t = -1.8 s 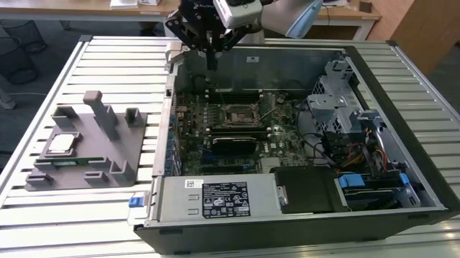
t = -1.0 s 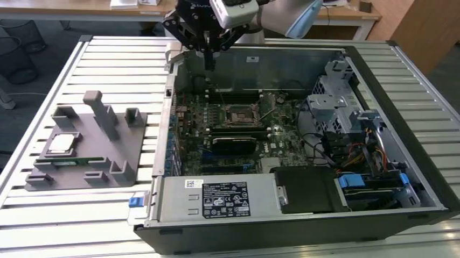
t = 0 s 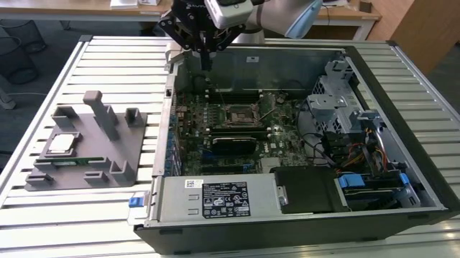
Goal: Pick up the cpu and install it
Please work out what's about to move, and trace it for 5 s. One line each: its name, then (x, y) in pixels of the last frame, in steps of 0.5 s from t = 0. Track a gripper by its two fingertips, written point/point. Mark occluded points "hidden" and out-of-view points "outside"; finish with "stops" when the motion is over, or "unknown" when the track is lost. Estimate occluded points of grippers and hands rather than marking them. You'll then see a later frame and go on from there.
gripper: (207, 74)/(206, 74) (205, 74)/(205, 74) (204, 74)/(204, 74) (203, 74)/(203, 74) (202, 75)/(202, 75) (201, 75)/(201, 75) (200, 75)/(200, 75) (199, 75)/(199, 75) stops

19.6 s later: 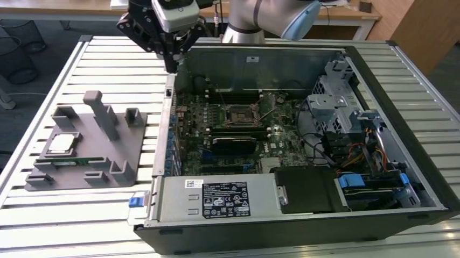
gripper: (174, 77)/(174, 77) (174, 77)/(174, 77) (173, 77)/(173, 77) (173, 77)/(172, 77) (169, 77)/(169, 77) (165, 78)/(164, 78) (160, 78)/(160, 78) (158, 78)/(157, 78) (155, 78)/(155, 78) (153, 78)/(153, 78) (151, 79)/(151, 79)

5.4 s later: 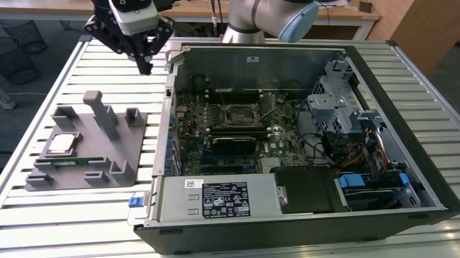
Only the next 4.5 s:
gripper: (149, 79)/(149, 79) (147, 79)/(147, 79) (145, 79)/(145, 79) (144, 80)/(143, 80) (142, 80)/(141, 80) (140, 80)/(140, 80) (138, 80)/(138, 80) (136, 80)/(136, 80) stops

